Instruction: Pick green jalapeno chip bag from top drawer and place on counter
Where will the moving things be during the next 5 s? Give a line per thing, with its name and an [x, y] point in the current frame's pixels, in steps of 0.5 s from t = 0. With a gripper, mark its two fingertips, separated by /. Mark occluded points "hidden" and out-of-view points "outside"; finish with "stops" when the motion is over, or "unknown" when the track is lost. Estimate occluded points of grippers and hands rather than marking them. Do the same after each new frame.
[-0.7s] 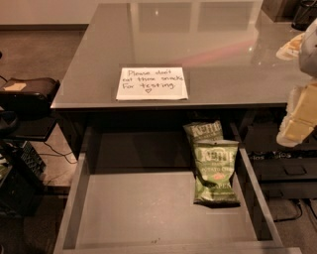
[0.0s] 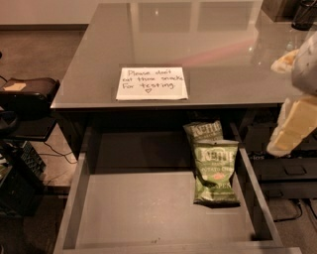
robot gripper: [271, 151]/[273, 67] [255, 161]/[260, 84] [239, 170]/[247, 100] [228, 179]/[238, 113] [228, 184]/[236, 120] [227, 187]/[233, 126] [226, 190]/[231, 130] [225, 192]/[228, 134] [223, 193]/[225, 137] [220, 190]/[222, 141] [217, 180]/[219, 149]

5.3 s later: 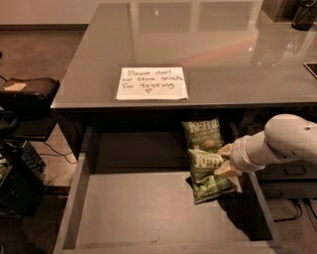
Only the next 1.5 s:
green jalapeno chip bag: [210, 175] [210, 175] [210, 167] [210, 161]
robot gripper: [215, 173]/[217, 153] [217, 167]/[218, 157] [220, 161]/[221, 151] [222, 157]/[223, 146]

